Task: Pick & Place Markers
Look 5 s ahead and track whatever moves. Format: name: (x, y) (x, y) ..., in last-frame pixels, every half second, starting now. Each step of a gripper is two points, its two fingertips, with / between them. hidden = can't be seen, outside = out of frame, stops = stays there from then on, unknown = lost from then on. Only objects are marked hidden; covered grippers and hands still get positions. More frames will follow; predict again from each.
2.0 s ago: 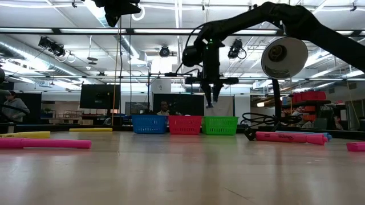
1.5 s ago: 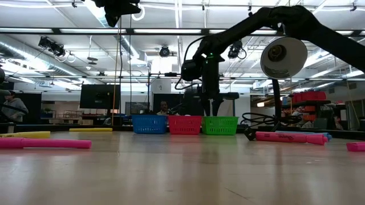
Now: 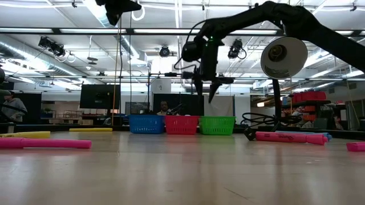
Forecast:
robot's left gripper: (142, 8)/outside (143, 6)/outside (144, 8)/outside (144, 8)/outside (144, 10)/(144, 1) (125, 15)/(125, 7) (93, 17)/(88, 6) (95, 36)/(93, 28) (101, 56)/(99, 49) (102, 62)/(101, 55) (102, 60)/(99, 53)
robot's right gripper: (201, 101)/(209, 102) (183, 69)/(190, 73) (164, 8)/(170, 16) outside outside outside outside outside outside outside outside

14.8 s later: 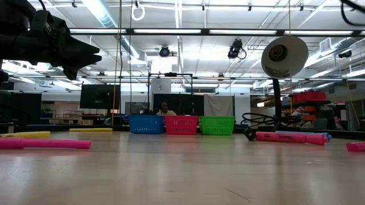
gray marker with teal cap: hidden (348, 1) hidden hidden (233, 8) (211, 32) (213, 50) (217, 62) (218, 75) (217, 90) (219, 105)
robot's right gripper: outside outside outside outside (235, 7)/(238, 9) (207, 32)/(210, 34) (212, 53)/(214, 53) (219, 61)/(221, 61) (216, 74)/(218, 74) (214, 88)/(217, 88) (217, 104)/(219, 103)

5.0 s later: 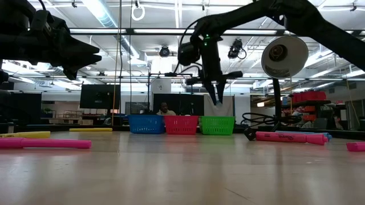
gray marker with teal cap: (219, 105) (217, 116) (213, 122) (212, 124) hidden hidden hidden hidden hidden hidden hidden
robot's right gripper: (217, 104)/(219, 103) (215, 115)/(217, 114) (210, 120)/(212, 119) (208, 121)/(214, 120) (207, 121)/(212, 120) (204, 121)/(214, 120) (202, 114)/(213, 114) (203, 91)/(213, 91) (211, 64)/(218, 67) (216, 46)/(216, 51) (224, 27)/(217, 31)

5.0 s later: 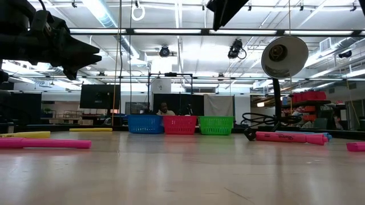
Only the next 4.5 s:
pink Sharpie highlighter: (291, 138) (291, 138) (291, 138) (291, 138) (291, 138) (291, 138) (291, 138) (276, 125) (240, 93) (203, 61)
robot's left gripper: (102, 59)/(99, 52) (102, 59)/(99, 52) (102, 59)/(99, 52) (102, 59)/(99, 52) (102, 59)/(99, 52) (102, 59)/(99, 52) (102, 59)/(99, 52) (102, 59)/(99, 52) (102, 57)/(100, 49) (102, 38)/(94, 18)
robot's right gripper: (224, 27)/(217, 31) (242, 39)/(239, 45) (263, 72)/(266, 78) (276, 89)/(280, 95) (287, 115)/(291, 118) (291, 141)/(295, 142) (294, 142)/(295, 142) (294, 141)/(295, 141) (262, 106)/(263, 107) (206, 66)/(208, 68)

